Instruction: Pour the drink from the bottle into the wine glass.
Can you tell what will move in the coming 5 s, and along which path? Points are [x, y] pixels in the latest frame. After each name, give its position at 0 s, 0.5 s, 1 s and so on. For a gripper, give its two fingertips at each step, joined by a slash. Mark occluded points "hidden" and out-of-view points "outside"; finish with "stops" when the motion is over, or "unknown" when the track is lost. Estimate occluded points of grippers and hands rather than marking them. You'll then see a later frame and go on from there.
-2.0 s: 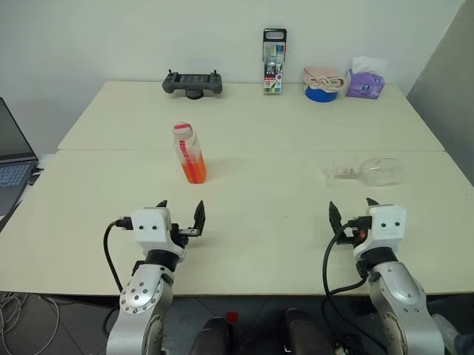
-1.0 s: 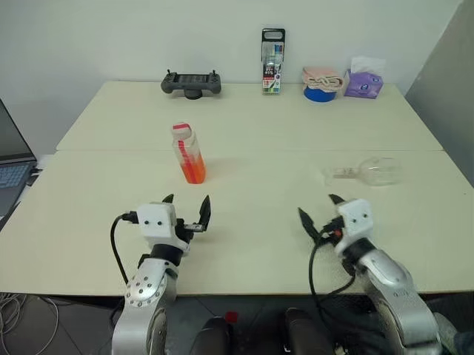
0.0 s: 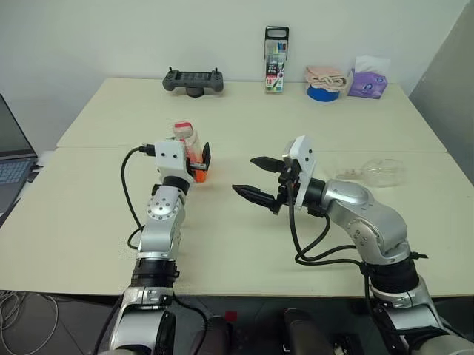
clear bottle of orange drink: [190, 155] [190, 155] [191, 154] [198, 151] [234, 176] [256, 193] [255, 194] [259, 200] [273, 217] [263, 198] [269, 192]
white bottle cap with red stripe: [182, 130] [182, 130] [184, 129] [193, 124] [233, 148] [258, 166] [258, 167] [263, 173] [279, 190] [269, 171] [275, 164]
left gripper: [173, 142]/[207, 141] [173, 138]/[207, 138] [177, 136]/[206, 136] [185, 132]/[210, 135] [227, 154]/[248, 167] [254, 170]/[273, 187] [253, 171]/[273, 188] [260, 177]/[278, 196] [282, 195]/[294, 216] [264, 175]/[283, 192] [270, 169]/[287, 189]
right gripper: [232, 186]/[250, 160] [232, 171]/[254, 148] [239, 162]/[263, 141] [268, 161]/[290, 137] [256, 166]/[276, 140] [246, 169]/[264, 143] [248, 172]/[260, 152] [255, 182]/[262, 162] [275, 203]/[271, 178] [265, 183]/[278, 146] [261, 164]/[290, 143]

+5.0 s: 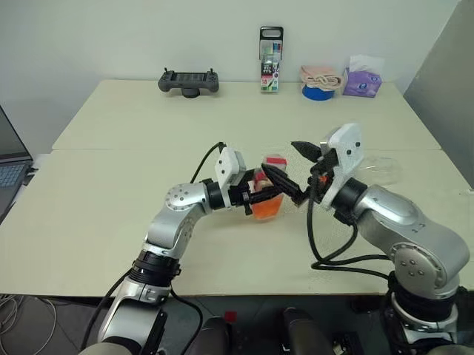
clear bottle of orange drink: [269, 192] [271, 191] [273, 193] [277, 204] [274, 197] [272, 191] [270, 187] [276, 190] [278, 197] [276, 196] [275, 195]
white bottle cap with red stripe: [275, 164] [276, 164] [280, 166] [283, 177] [280, 171] [277, 164] [275, 160] [280, 164] [283, 173] [281, 171] [279, 168]
left gripper: [270, 169]/[287, 189] [271, 169]/[288, 188] [274, 171]/[291, 191] [281, 180]/[299, 201] [277, 175]/[295, 195] [272, 169]/[292, 189] [270, 166]/[290, 185] [273, 169]/[292, 188] [277, 175]/[295, 197] [275, 174]/[293, 195] [272, 173]/[291, 193]
right gripper: [261, 164]/[290, 143] [260, 163]/[288, 147] [264, 170]/[276, 154] [272, 188]/[276, 165] [266, 179]/[283, 158] [260, 170]/[289, 150] [258, 162]/[286, 149] [265, 172]/[283, 154] [272, 187]/[281, 160] [265, 180]/[278, 153] [258, 173]/[275, 145]

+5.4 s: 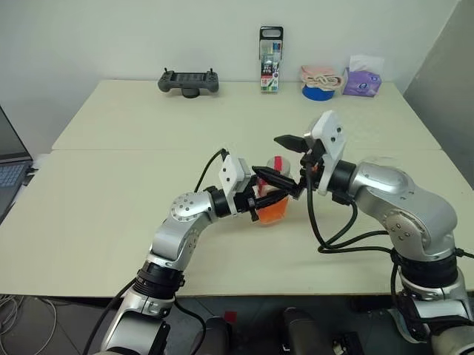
clear bottle of orange drink: [273, 194] [272, 194] [271, 194] [271, 194] [270, 195] [270, 196] [269, 197] [267, 199] [264, 189] [269, 184] [208, 152]
white bottle cap with red stripe: [278, 166] [276, 166] [276, 168] [276, 169] [276, 169] [277, 172] [276, 173] [276, 177] [354, 186] [366, 215] hidden
left gripper: [270, 172]/[290, 192] [269, 172]/[288, 191] [269, 172]/[288, 192] [269, 172]/[288, 192] [268, 174]/[287, 192] [268, 175]/[287, 194] [268, 175]/[287, 195] [267, 177]/[286, 196] [262, 168]/[284, 183] [267, 163]/[289, 178] [198, 134]/[222, 139]
right gripper: [252, 167]/[273, 139] [260, 173]/[281, 144] [262, 189]/[282, 155] [253, 178]/[276, 149] [248, 163]/[273, 137] [256, 172]/[280, 146] [261, 175]/[276, 157] [261, 183]/[267, 163] [341, 183]/[357, 176] [353, 206]/[370, 206] [276, 191]/[296, 170]

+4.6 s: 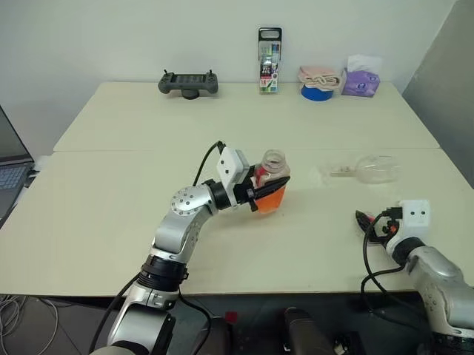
clear bottle of orange drink: [270, 183] [193, 144] [159, 149] [158, 156] [158, 156] [158, 156] [154, 158] [154, 158] [147, 160] [152, 158] [152, 158]
white bottle cap with red stripe: [368, 220] hidden [377, 226] hidden hidden hidden [359, 217] [359, 217] [353, 215] [357, 217] [357, 217]
clear wine glass: [362, 171] [358, 169] [372, 174] [364, 171] [364, 171] [358, 170] [353, 167] [354, 160] [276, 138] [255, 160] [246, 170]
left gripper: [267, 162]/[290, 177] [181, 127]/[205, 129] [141, 131]/[167, 131] [143, 138]/[179, 142] [136, 183]/[169, 186] [233, 197]/[255, 220] [250, 197]/[268, 224] [247, 192]/[266, 218] [204, 198]/[226, 219] [190, 191]/[215, 212] [195, 192]/[219, 213]
right gripper: [355, 211]/[373, 212] [256, 186]/[276, 160] [223, 177]/[246, 154] [230, 181]/[251, 158] [266, 183]/[288, 163] [328, 165]/[337, 177] [334, 151]/[333, 173] [335, 158]/[335, 166] [264, 148]/[273, 147] [246, 172]/[256, 172] [239, 183]/[250, 180]

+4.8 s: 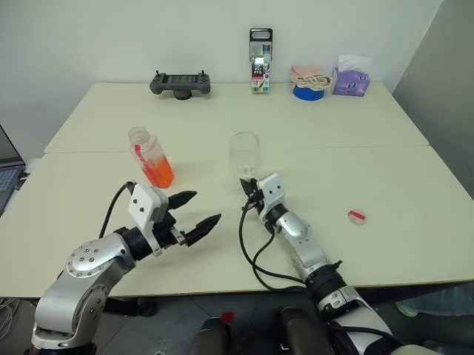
clear bottle of orange drink: [152, 158] [152, 158] [154, 157] [156, 156] [156, 156] [156, 156] [173, 135] [201, 113] [222, 112] [225, 114] [222, 112]
clear wine glass: [246, 169] [247, 171] [250, 170] [252, 170] [252, 170] [252, 170] [255, 170] [256, 170] [252, 170] stops
left gripper: [198, 192]/[221, 214] [192, 192]/[216, 212] [150, 187]/[182, 198] [127, 165]/[163, 172] [130, 144]/[165, 150] [137, 137]/[172, 142] [161, 118]/[191, 122] [200, 95]/[222, 106] [235, 91]/[246, 113] [247, 97]/[247, 120] [246, 100]/[243, 121]
right gripper: [240, 178]/[250, 178] [238, 191]/[250, 183] [267, 202]/[283, 186] [287, 156]/[301, 128] [286, 129]/[296, 97] [280, 140]/[289, 109] [291, 156]/[305, 129] [306, 177]/[329, 155] [309, 188]/[337, 165] [305, 183]/[333, 160] [304, 182]/[332, 159]

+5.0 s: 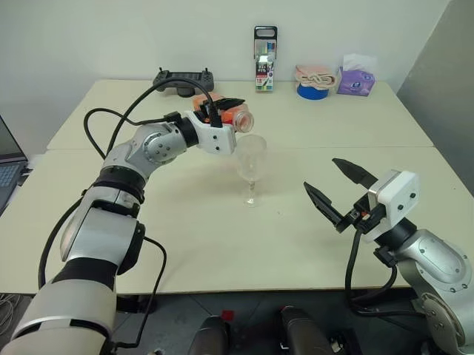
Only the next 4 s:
clear bottle of orange drink: [222, 112] [223, 104] [222, 104] [220, 104] [220, 103] [201, 102] [163, 131] [145, 155] [143, 159]
left gripper: [246, 100]/[243, 121] [250, 97]/[244, 117] [248, 97]/[243, 117] [246, 97]/[241, 117] [246, 96]/[241, 116] [207, 89]/[220, 100] [151, 113]/[176, 115] [130, 135]/[155, 135] [127, 143]/[159, 145]
right gripper: [304, 182]/[332, 159] [304, 180]/[333, 156] [303, 178]/[331, 155] [300, 177]/[328, 154] [297, 176]/[324, 153] [280, 150]/[306, 124] [248, 131]/[269, 102] [228, 135]/[244, 105] [228, 138]/[243, 107]

